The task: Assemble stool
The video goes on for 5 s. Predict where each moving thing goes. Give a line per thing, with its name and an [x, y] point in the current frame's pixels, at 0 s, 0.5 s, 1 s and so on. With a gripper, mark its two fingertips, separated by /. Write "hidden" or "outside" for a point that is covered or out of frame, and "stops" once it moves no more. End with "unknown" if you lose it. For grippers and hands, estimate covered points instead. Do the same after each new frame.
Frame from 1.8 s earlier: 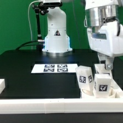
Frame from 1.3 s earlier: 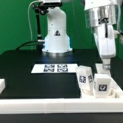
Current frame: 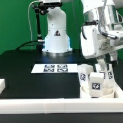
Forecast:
white stool leg: [96, 85] [96, 85] [96, 85] [96, 85] [96, 85] [96, 85] [96, 85] [96, 85] [96, 85] [95, 85] [92, 85]
round white stool seat: [97, 93] [97, 93] [97, 93] [97, 93] [97, 93] [97, 93] [97, 93] [97, 93] [97, 93] [96, 93] [94, 93]
gripper: [113, 67]/[108, 69] [114, 63]/[106, 68] [112, 61]/[106, 64] [101, 57]/[112, 59] [97, 57]/[115, 58] [91, 58]/[114, 58] [94, 60]/[115, 58] [101, 62]/[116, 59] [98, 68]/[114, 65] [100, 69]/[110, 67] [99, 69]/[108, 68]

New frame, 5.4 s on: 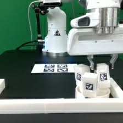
white stool leg: [103, 76] [102, 76] [102, 76] [104, 77] [104, 77] [105, 78] [107, 79] stops
white stool leg: [90, 85] [89, 85] [89, 85] [88, 85] [86, 85] stops
gripper: [97, 69]/[108, 69] [96, 69]/[108, 69] [97, 68]/[108, 70] [100, 68]/[107, 70] [102, 69]/[105, 71] [104, 69]/[104, 71] [106, 68]/[104, 71] [107, 62]/[109, 68] [103, 62]/[113, 67] [99, 63]/[117, 66] [99, 64]/[122, 66]

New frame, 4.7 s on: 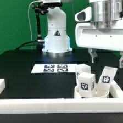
white stool leg: [107, 79] [107, 79] [107, 79] [107, 79] [107, 79] [108, 79] [109, 80] [107, 80] [104, 81] [103, 81] [102, 81]
white stool leg: [87, 85] [87, 85] [87, 85] [87, 85] [87, 85] [87, 85] [89, 85] [87, 85] [84, 85] stops
white stool leg: [83, 75] [83, 75] [83, 75] [83, 75] [83, 75] [84, 75] [85, 75] [84, 75] [83, 75] [84, 75] [86, 75]
gripper: [98, 63]/[118, 66] [99, 65]/[122, 66] [98, 66]/[121, 65] [102, 68]/[120, 65] [104, 71]/[115, 66] [98, 73]/[109, 69] [103, 72]/[109, 70] [101, 72]/[109, 70] [97, 72]/[108, 71] [96, 72]/[109, 72] [99, 71]/[110, 73]

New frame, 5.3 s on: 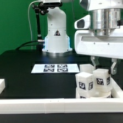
white stool leg: [102, 80] [104, 80] [106, 80] [107, 80] [106, 80] stops
white stool leg: [86, 85] [86, 84] [87, 83] [88, 83] stops
white stool leg: [87, 75] [90, 75] [92, 75] stops
round white stool seat: [93, 93] [95, 93] [97, 93] stops
gripper: [100, 71]/[111, 73] [103, 71]/[111, 73] [111, 71]/[112, 73] [114, 71]/[111, 74] [114, 71]/[110, 74] [115, 68]/[110, 73] [115, 63]/[112, 68] [108, 62]/[118, 66] [104, 63]/[122, 65] [101, 62]/outside [99, 62]/outside

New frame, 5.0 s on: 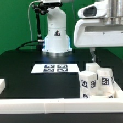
white stool leg: [89, 83] [89, 83] [89, 83] [88, 83] [88, 82] [85, 82] [84, 82] [83, 82] [83, 81] [82, 80] [82, 79]
white stool leg: [93, 75] [93, 75] [93, 75] [93, 75] [93, 75] [92, 75] [91, 74] [90, 74] [92, 75] [95, 75] [98, 75]
round white stool seat: [97, 93] [97, 93] [97, 93] [97, 93] [97, 93] [95, 93] [93, 92] [93, 92] [93, 92] [94, 92] [95, 92]
gripper: [99, 62]/outside [102, 66]/[121, 63] [103, 68]/[117, 64] [102, 76]/[114, 71] [104, 76]/[113, 72] [104, 76]/[112, 73] [99, 75]/[110, 75] [100, 74]/[112, 75] [101, 74]/[111, 76] [102, 75]/[109, 77] [104, 75]/[108, 77]

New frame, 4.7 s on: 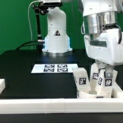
white stool leg: [96, 75] [98, 75] [99, 74] stops
gripper: [103, 75]/[108, 77] [104, 75]/[108, 78] [103, 68]/[112, 74] [103, 65]/[115, 71] [100, 66]/[121, 70] [97, 68]/[121, 69] [100, 69]/[122, 67] [99, 70]/[118, 67] [106, 71]/[114, 66] [109, 73]/[107, 67] [108, 77]/[106, 71]

